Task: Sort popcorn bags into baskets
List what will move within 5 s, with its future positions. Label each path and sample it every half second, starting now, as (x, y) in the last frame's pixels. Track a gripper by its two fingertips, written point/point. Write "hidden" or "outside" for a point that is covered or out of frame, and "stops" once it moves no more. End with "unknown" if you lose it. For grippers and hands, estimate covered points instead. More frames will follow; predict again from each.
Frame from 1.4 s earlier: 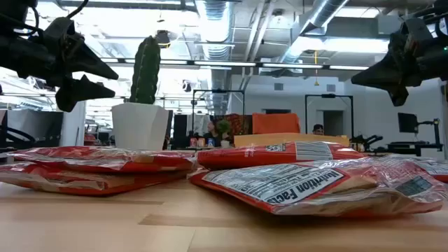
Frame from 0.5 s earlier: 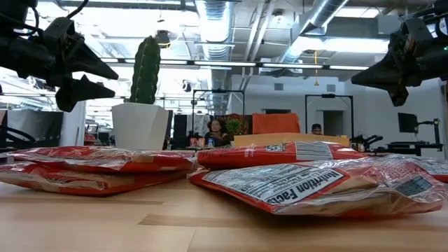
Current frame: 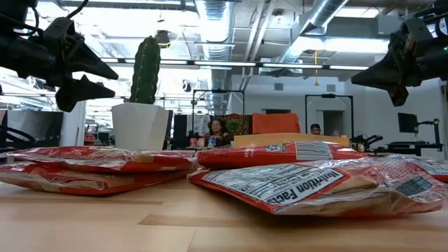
red popcorn bag: (414, 170) (414, 170) (414, 170) (414, 170) (414, 170) (414, 170) (415, 170) (417, 170) (421, 164) (386, 140) (325, 96)
robot's left gripper: (116, 91)/(117, 75) (117, 90)/(118, 73) (119, 82)/(122, 63) (120, 68)/(122, 47) (123, 41)/(118, 16) (123, 40)/(118, 15) (123, 49)/(120, 25) (123, 55)/(121, 31) (123, 56)/(121, 32) stops
robot's right gripper: (351, 80)/(351, 83) (351, 80)/(351, 83) (350, 75)/(350, 78) (355, 13)/(353, 21) outside/(344, 20) (408, 90)/(399, 100) (426, 138)/(402, 141) (425, 173)/(401, 169) (411, 172)/(410, 172) (376, 126)/(376, 126) (321, 71)/(321, 71)

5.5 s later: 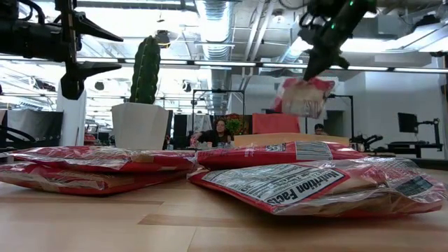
red popcorn bag: (303, 98) (306, 125) hidden hidden hidden hidden hidden hidden hidden hidden hidden
red popcorn bag: hidden hidden hidden hidden hidden hidden hidden hidden (284, 98) (286, 117) (283, 129)
robot's left gripper: (122, 63)/(122, 39) (122, 64)/(122, 40) (122, 67)/(122, 43) (122, 69)/(122, 45) (121, 72)/(122, 48) (121, 73)/(122, 50) (121, 74)/(122, 51) (120, 76)/(122, 53) (120, 76)/(122, 53) (120, 80)/(122, 57) (119, 81)/(122, 59)
robot's right gripper: (304, 81)/(304, 81) (302, 114)/(302, 114) (307, 126)/(315, 128) (311, 79)/(322, 89) (317, 138)/(339, 152) (306, 165)/(326, 176) (319, 166)/(319, 166) (292, 94)/(292, 94) (295, 66)/(295, 67) (291, 96)/(291, 96) (296, 112)/(300, 116)

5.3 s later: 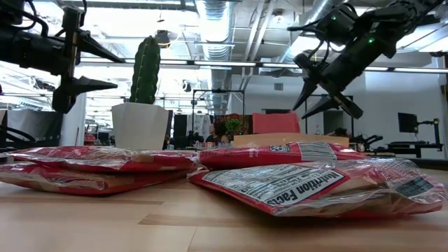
red popcorn bag: (283, 156) (283, 156) (283, 156) (289, 153) (306, 146) (322, 139) (304, 71) (305, 89) (303, 129) (298, 138) hidden
robot's left gripper: (119, 82)/(122, 60) (117, 87)/(121, 66) (116, 91)/(121, 69) (115, 94)/(120, 72) stops
robot's right gripper: (292, 109)/(302, 118) (305, 83)/(314, 104) (352, 53)/(332, 93) (350, 143)/(310, 141) (349, 192)/(342, 177) (353, 159)/(352, 159) (309, 38)/(309, 39) (311, 81)/(312, 82) (307, 121)/(307, 121) (308, 135)/(310, 135) (311, 132)/(320, 130)

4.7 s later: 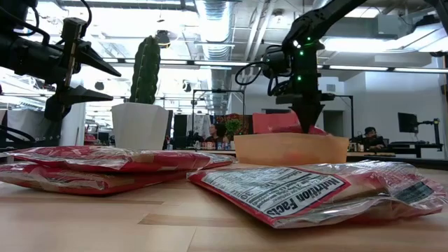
red popcorn bag: (107, 160) (107, 160) (107, 160) (107, 160) (107, 160) (107, 160) (107, 160) (87, 164) (46, 176) (25, 183) (25, 183)
red popcorn bag: (87, 177) (87, 177) (87, 177) (87, 177) (87, 177) (87, 177) (87, 177) (87, 181) (104, 178) (115, 175) (115, 175)
robot's left gripper: (115, 95)/(120, 74) (115, 95)/(120, 74) (115, 95)/(120, 74) (121, 75)/(121, 73) (166, 70)/(166, 70) (234, 113)/(234, 113) (220, 140)/(220, 140) (202, 165)/(202, 165) (201, 144)/(201, 144) (139, 7)/(139, 7) outside
robot's right gripper: (309, 133)/(313, 132) (291, 118)/(300, 118) (219, 105)/(219, 105) (223, 70)/(223, 70) (272, 15)/(273, 15) outside outside outside outside (304, 5)/(308, 15) outside

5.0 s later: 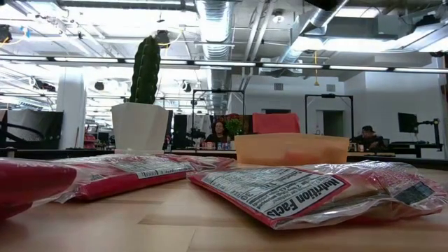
popcorn bag with nutrition label: (319, 193) (319, 193) (319, 193) (319, 193) (319, 193) (319, 193) (319, 193) (319, 193) (319, 193) (330, 191) (342, 192)
red popcorn bag: (25, 183) (27, 184) (30, 185) (39, 184) (76, 181) (98, 184) (120, 187) (125, 188) (125, 188) (137, 191) (150, 193)
red popcorn bag: (115, 175) (115, 175) (115, 175) (118, 174) (129, 172) (144, 167) (159, 162) (162, 161) (168, 161) (196, 155) (206, 156)
robot's left gripper: outside outside outside outside outside (176, 59)/(176, 59) (91, 8)/(92, 6) (101, 110)/(120, 71) (128, 145)/(152, 114) (149, 172)/(172, 144) (156, 178)/(180, 150)
robot's right gripper: outside outside outside outside outside outside (205, 13)/(235, 59) (217, 99)/(252, 124) (216, 125)/(249, 149) (214, 135)/(244, 155) (203, 154)/(234, 175)

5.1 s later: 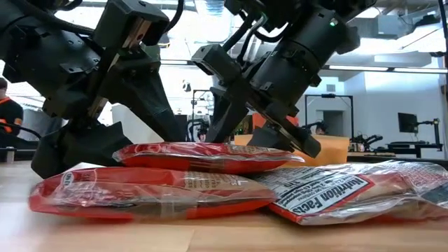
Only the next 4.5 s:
red popcorn bag: (152, 193) (155, 195) (143, 197) stops
red popcorn bag: (206, 157) (220, 151) (271, 74) (290, 82) (283, 123) (281, 140) hidden hidden hidden hidden
robot's left gripper: (159, 178)/(182, 150) (158, 173)/(180, 143) (169, 24)/outside outside (176, 12)/outside (173, 20)/outside (158, 44)/(171, 16) (140, 42)/(149, 3) (123, 57)/outside (238, 108)/(254, 84)
robot's right gripper: (204, 155)/(231, 174) (216, 156)/(219, 158) (259, 75)/(260, 76) (280, 77)/(281, 78) (271, 115)/(271, 116) (267, 136)/(268, 137) (269, 113)/(273, 118) (307, 50)/(313, 62) (361, 65)/(375, 86) (350, 114)/(367, 139)

